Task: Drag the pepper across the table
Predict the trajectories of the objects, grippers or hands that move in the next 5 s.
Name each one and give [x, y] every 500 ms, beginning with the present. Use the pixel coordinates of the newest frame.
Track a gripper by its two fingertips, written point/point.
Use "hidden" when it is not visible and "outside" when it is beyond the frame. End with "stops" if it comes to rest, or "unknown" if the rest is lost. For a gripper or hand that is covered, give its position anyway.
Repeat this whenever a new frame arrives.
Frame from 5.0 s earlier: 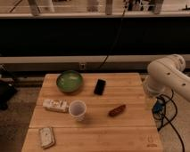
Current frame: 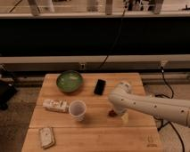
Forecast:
dark red pepper: [117, 111] [117, 111] [118, 112] [118, 112] [118, 113] [119, 113] [119, 114] [119, 114] [120, 115] stops
robot's right gripper: [124, 124]/[111, 108] [125, 125]/[112, 109] [125, 126]/[112, 110] [126, 126]/[112, 111] [126, 127]/[112, 112] [127, 128]/[113, 113] [127, 128]/[113, 113] [128, 129]/[113, 114] [128, 129]/[113, 115] stops

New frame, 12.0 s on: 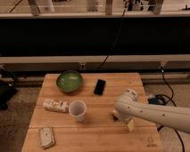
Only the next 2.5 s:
robot's right gripper: [130, 131]/[114, 117] [130, 131]/[114, 117] [129, 129]/[112, 116] [125, 123]/[107, 111] [125, 121]/[106, 111] [126, 119]/[107, 112]

